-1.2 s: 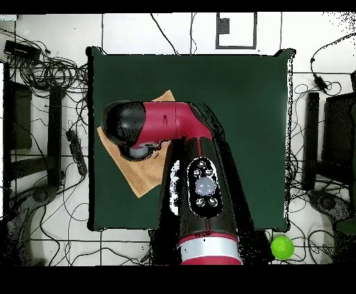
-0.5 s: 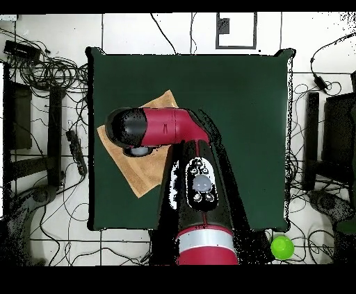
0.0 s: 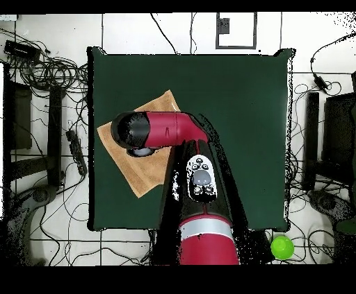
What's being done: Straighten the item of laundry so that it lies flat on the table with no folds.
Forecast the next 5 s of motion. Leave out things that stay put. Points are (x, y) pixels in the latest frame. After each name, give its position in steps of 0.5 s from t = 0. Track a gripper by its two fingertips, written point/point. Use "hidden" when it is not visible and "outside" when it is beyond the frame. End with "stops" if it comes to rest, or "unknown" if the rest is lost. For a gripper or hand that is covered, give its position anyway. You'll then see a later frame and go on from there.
gripper: (142, 139)/(153, 138) (142, 145)/(154, 144) (145, 156)/(157, 154) (151, 163)/(163, 162) (146, 169)/(158, 169) (137, 170)/(148, 169) (136, 168)/(146, 167) stops

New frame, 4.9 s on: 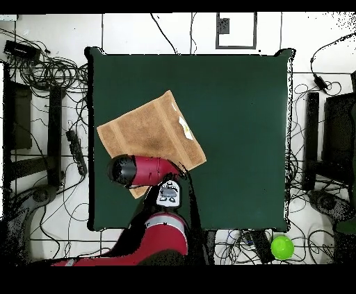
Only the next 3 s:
gripper: (136, 167)/(146, 167) (136, 166)/(146, 167) (137, 169)/(147, 170) (135, 171)/(147, 172) (140, 157)/(153, 158) (151, 142)/(164, 144) (156, 144)/(169, 145)

